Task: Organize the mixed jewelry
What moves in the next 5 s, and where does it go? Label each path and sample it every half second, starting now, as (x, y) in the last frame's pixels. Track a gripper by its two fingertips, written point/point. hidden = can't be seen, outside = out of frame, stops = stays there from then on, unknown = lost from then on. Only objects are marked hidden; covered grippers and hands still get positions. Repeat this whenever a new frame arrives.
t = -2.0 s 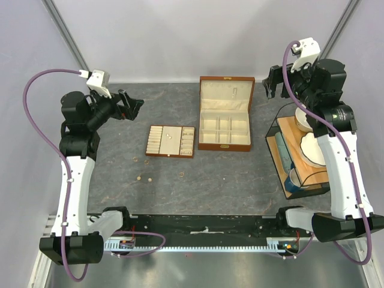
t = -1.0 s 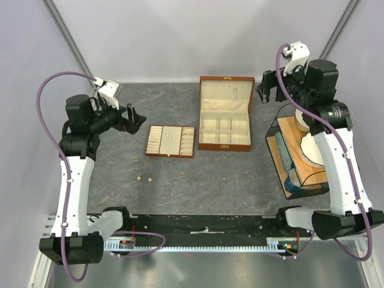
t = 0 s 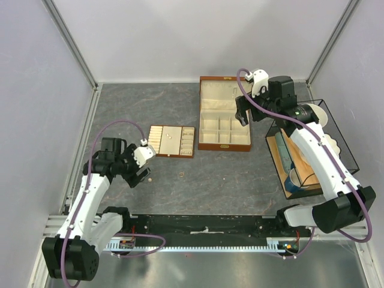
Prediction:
robot's left gripper: (134, 163)/(143, 179) (134, 164)/(142, 179) (135, 165)/(140, 177) (137, 168)/(141, 179) (138, 174)/(140, 181) (142, 174)/(143, 177) (147, 164)/(149, 167) (138, 175)/(140, 179) (136, 183)/(138, 186) (137, 180)/(138, 184) (137, 178)/(139, 182)
robot's right gripper: (237, 116)/(255, 106) (237, 118)/(255, 108) (237, 119)/(255, 109) (237, 119)/(255, 109) (237, 119)/(255, 109) (238, 120)/(256, 110) (238, 121)/(256, 110) (238, 124)/(256, 114) stops

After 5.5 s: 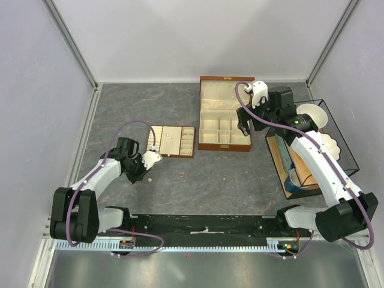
robot's left gripper: (140, 176)/(141, 178) (144, 170)/(145, 172) (152, 174)/(152, 175) (153, 176)/(154, 178) (152, 174)/(154, 177) (153, 175)/(155, 179) (154, 176)/(156, 180) (153, 177)/(154, 181) (153, 177)/(154, 180) (155, 176)/(155, 177) (156, 168)/(157, 169)

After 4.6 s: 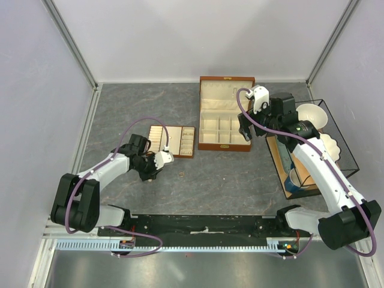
robot's left gripper: (155, 176)/(155, 177) (158, 163)/(158, 164) (166, 150)/(167, 151) (164, 173)/(165, 174) (166, 178)/(166, 178) (165, 181)/(165, 182) (163, 179)/(164, 180) (162, 180)/(163, 181) (161, 180)/(163, 182) (159, 182)/(161, 186) (163, 183)/(165, 188)

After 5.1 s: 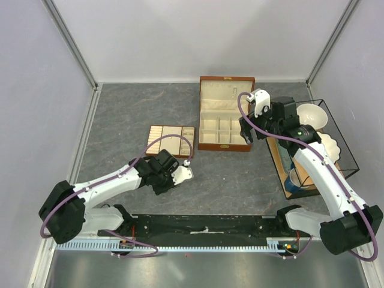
robot's left gripper: (164, 186)/(166, 191) (166, 187)/(167, 192) (166, 186)/(166, 188) (171, 190)/(171, 190) (178, 185)/(178, 185) (176, 185)/(176, 186) (175, 184)/(175, 186) (171, 179)/(171, 181) (171, 173)/(175, 179) (172, 173)/(182, 182) (174, 178)/(183, 184)

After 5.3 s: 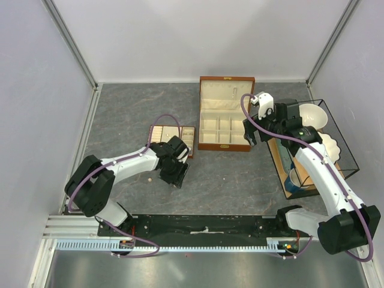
robot's left gripper: (171, 182)/(180, 187) (173, 183)/(181, 186) (174, 185)/(180, 187) (175, 185)/(179, 186) (174, 182)/(177, 183) (174, 180)/(176, 181) (177, 168)/(179, 169) (172, 158)/(173, 159) (167, 142)/(169, 143) (166, 140)/(168, 141) (164, 142)/(165, 143)

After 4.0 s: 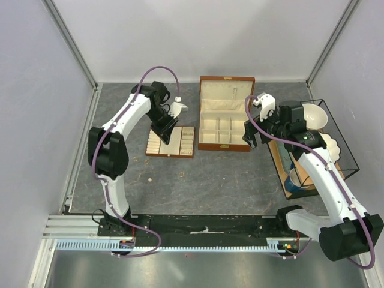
robot's left gripper: (167, 142)/(168, 143) (166, 140)/(167, 141) (164, 142)/(165, 143) (164, 144)/(165, 145) (164, 145)/(165, 146) (164, 146)/(165, 147) (163, 145)/(166, 147) (160, 145)/(163, 148) (162, 148)/(165, 152) (164, 142)/(167, 146) (160, 143)/(164, 148)

